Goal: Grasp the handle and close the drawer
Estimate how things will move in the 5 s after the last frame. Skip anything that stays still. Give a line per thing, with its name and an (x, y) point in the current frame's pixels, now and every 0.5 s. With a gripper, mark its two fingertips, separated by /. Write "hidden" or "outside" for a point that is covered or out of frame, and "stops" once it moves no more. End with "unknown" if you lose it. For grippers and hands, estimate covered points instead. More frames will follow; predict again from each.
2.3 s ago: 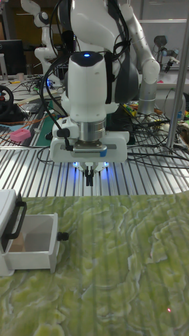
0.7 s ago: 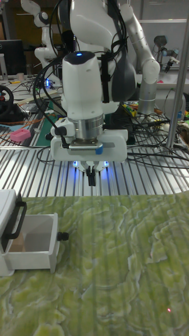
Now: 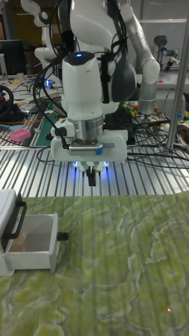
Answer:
white gripper with black fingertips: (90, 186)/(94, 186) (88, 190)/(92, 190) (85, 194)/(89, 194) (83, 196)/(87, 196) (82, 197)/(86, 198) (80, 198)/(84, 198) (79, 198)/(83, 199) (78, 199)/(82, 199) (78, 199)/(82, 200) (76, 202)/(80, 202) (74, 205)/(78, 205)

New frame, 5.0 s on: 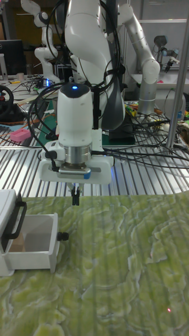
white gripper with black fingertips: (74, 205)/(78, 205) (74, 207)/(78, 208) (74, 209)/(78, 211) (74, 211)/(78, 213) (75, 212)/(77, 214) (75, 214)/(77, 216) (76, 215)/(77, 217) (76, 215)/(76, 218) (76, 216)/(75, 218) (75, 216)/(74, 218) (74, 216)/(73, 218)

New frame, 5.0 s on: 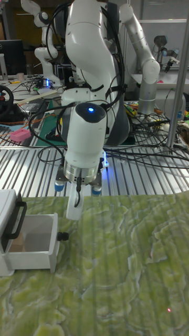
white gripper with black fingertips: (74, 216)/(73, 218) (74, 215)/(73, 220) (74, 214)/(73, 222) (74, 213)/(73, 225) (74, 212)/(73, 227) (75, 212)/(73, 229) (75, 211)/(72, 231) (74, 214)/(72, 236) (71, 222)/(69, 244) (71, 227)/(70, 249) (67, 230)/(65, 252)

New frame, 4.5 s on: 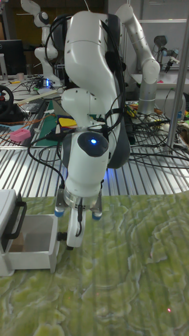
white gripper with black fingertips: (71, 227)/(70, 249) (67, 230)/(65, 252) (67, 228)/(65, 250) (67, 229)/(65, 251) (67, 230)/(66, 252) (67, 230)/(65, 252) (66, 230)/(65, 252) (67, 230)/(66, 251) (67, 232)/(66, 248) (66, 234)/(66, 245) (66, 237)/(66, 242)

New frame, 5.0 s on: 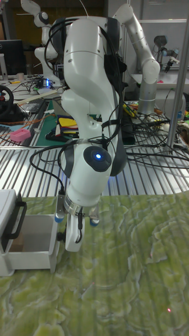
white drawer with black knob: (31, 242) (30, 241) (28, 241) (26, 242) (24, 243) (23, 243) (22, 243) (22, 243) (22, 242) (20, 242) (18, 242)
white gripper with black fingertips: (66, 237)/(66, 242) (65, 235)/(64, 240) (62, 235)/(61, 240) (59, 236)/(58, 241) (56, 237)/(55, 242) (55, 238)/(54, 243) (55, 237)/(53, 242) (54, 237)/(53, 242) (54, 237)/(53, 242) (51, 236)/(50, 241) (49, 236)/(47, 241)

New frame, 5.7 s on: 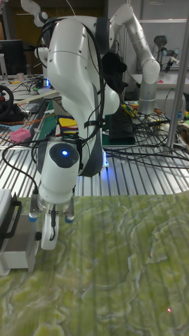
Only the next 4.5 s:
white drawer with black knob: (16, 242) (15, 242) (13, 242) (12, 242) (11, 242) (10, 242) (9, 242) stops
white gripper with black fingertips: (45, 236)/(43, 241) (43, 236)/(42, 241) (41, 235)/(40, 240) (39, 235)/(38, 240) (37, 236)/(36, 241) (35, 236)/(34, 241) (34, 236)/(33, 241) (33, 236)/(31, 241) stops

